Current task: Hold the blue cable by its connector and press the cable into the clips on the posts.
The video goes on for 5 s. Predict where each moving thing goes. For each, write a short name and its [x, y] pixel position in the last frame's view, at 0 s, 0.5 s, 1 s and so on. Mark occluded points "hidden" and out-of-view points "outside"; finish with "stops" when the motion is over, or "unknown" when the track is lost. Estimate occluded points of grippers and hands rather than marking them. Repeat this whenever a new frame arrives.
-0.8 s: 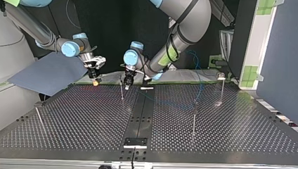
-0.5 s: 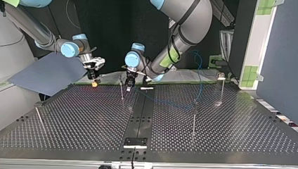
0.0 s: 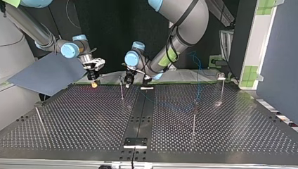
robot's left gripper: [127, 87] [129, 93] [132, 95] [133, 94] [137, 92] [133, 90] [129, 83] [126, 75] stops

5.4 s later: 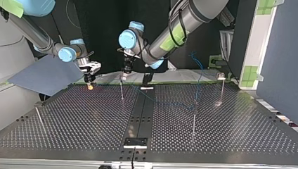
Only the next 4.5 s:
blue cable: [163, 104] [163, 104] [163, 104] [163, 103] [161, 99] [159, 96] [158, 95] stops
robot's left gripper: [125, 77] [129, 78] [132, 76] [137, 73] [146, 64] [155, 55] [162, 45] [165, 42] stops
robot's right gripper: [93, 85] [93, 85] [93, 85] [92, 85] [86, 85] [78, 89] [74, 91] stops

